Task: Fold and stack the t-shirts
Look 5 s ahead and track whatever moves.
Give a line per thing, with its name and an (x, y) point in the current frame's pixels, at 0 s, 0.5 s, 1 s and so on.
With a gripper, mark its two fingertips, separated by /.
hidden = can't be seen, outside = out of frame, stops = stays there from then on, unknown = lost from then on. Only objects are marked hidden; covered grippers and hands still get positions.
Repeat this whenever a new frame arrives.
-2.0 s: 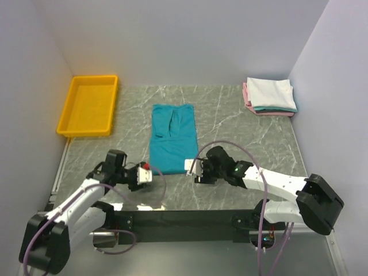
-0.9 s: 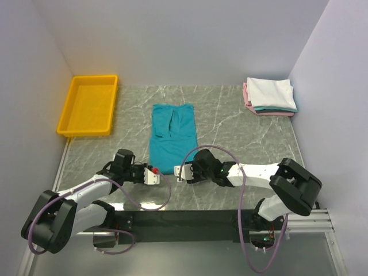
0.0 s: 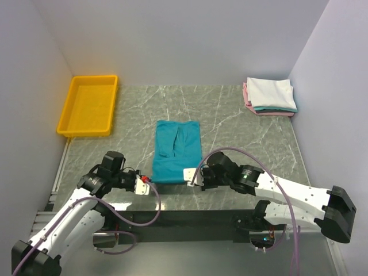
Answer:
teal t-shirt: (178, 152) (178, 147) (178, 140) (176, 156) (176, 170) (176, 172) (176, 172) (176, 172) (176, 170) stops
robot's left gripper: (150, 181)/(150, 181) (151, 151)/(151, 151) (158, 130)/(158, 130) (156, 147)/(156, 147) (149, 152)/(150, 155) (167, 151)/(167, 161) (174, 159)/(173, 168) (175, 166)/(174, 171) (176, 161)/(176, 161) (175, 151)/(175, 151) (174, 153)/(174, 153)
robot's right gripper: (198, 178)/(198, 178) (200, 155)/(200, 155) (196, 136)/(196, 136) (195, 152)/(195, 152) (196, 159)/(198, 150) (178, 143)/(181, 141) (172, 153)/(175, 152) (172, 153)/(174, 153) (172, 154)/(174, 154) (172, 152)/(175, 152) (177, 146)/(179, 145)

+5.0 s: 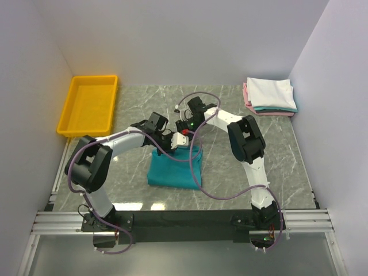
teal t-shirt: (175, 168) (175, 166) (176, 161) (176, 161) (176, 160) (179, 157) (180, 152) (179, 150) (179, 151) (176, 145) (172, 142)
robot's left gripper: (174, 153)/(174, 153) (174, 149)/(174, 149) (178, 138)/(178, 138) (172, 131)/(173, 138) (165, 133)/(168, 135) (160, 133)/(163, 132) (170, 133)/(172, 133) (165, 145)/(167, 143) (178, 158)/(180, 158) (172, 161)/(174, 159) (166, 151)/(168, 151)
robot's right gripper: (177, 146)/(179, 145) (176, 150)/(177, 150) (176, 149)/(178, 148) (194, 133)/(199, 132) (187, 146)/(190, 146) (191, 139)/(195, 140) (188, 144)/(190, 145) (188, 154)/(191, 155) (189, 156)/(191, 157) (187, 162)/(189, 164) (189, 150)/(191, 151)

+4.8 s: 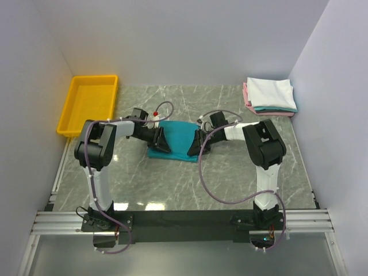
robot's left gripper: (168, 152)/(171, 151) (164, 153)/(166, 152) (158, 158)/(160, 156) (160, 132)/(162, 131) (170, 124)/(172, 122) (153, 103)/(163, 106) (159, 116)/(167, 128) (189, 149)/(190, 157) (194, 151)/(195, 158) (195, 152)/(196, 154) (195, 148)/(195, 151)
robot's right gripper: (188, 154)/(189, 155) (176, 153)/(178, 154) (183, 157)/(185, 158) (177, 129)/(179, 130) (180, 128)/(182, 129) (190, 114)/(197, 114) (207, 121)/(222, 120) (206, 137)/(216, 142) (203, 138)/(212, 146) (201, 137)/(209, 147) (201, 136)/(208, 146)

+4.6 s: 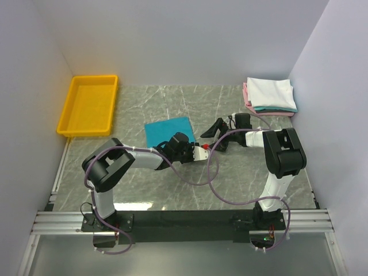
teal t-shirt: (171, 139) (170, 138) (171, 138) (173, 138) (185, 130) (196, 122) (214, 106) (240, 93) (246, 88) (250, 80) (256, 78)
robot's left gripper: (195, 150)/(196, 156) (195, 147)/(195, 148) (197, 143)/(197, 143) (197, 143)/(197, 143) (196, 142)/(196, 142) (164, 118)/(174, 133) (151, 126)/(163, 137) (149, 128)/(162, 139) (149, 130)/(161, 141) stops
robot's right gripper: (201, 137)/(209, 147) (201, 136)/(208, 146) (193, 133)/(199, 145) (184, 126)/(189, 138) (183, 132)/(184, 134) (197, 126)/(197, 126) (223, 95)/(223, 95) (249, 83)/(249, 83) (251, 77)/(251, 77) (255, 69)/(255, 69) (265, 67)/(265, 67)

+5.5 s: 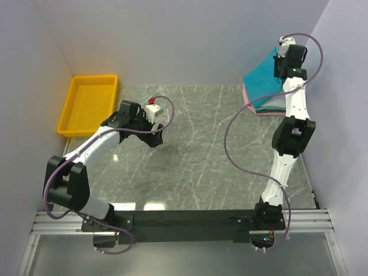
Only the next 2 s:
teal t-shirt: (265, 82) (265, 88) stops
robot's left gripper: (150, 131)/(163, 142) (152, 129)/(164, 140) (151, 125)/(163, 135) (138, 119)/(151, 124) (134, 122)/(148, 125)
robot's right gripper: (278, 69)/(278, 69) (281, 82)/(281, 82) (284, 83)/(293, 81) (273, 70)/(289, 69) (236, 122)/(248, 123)

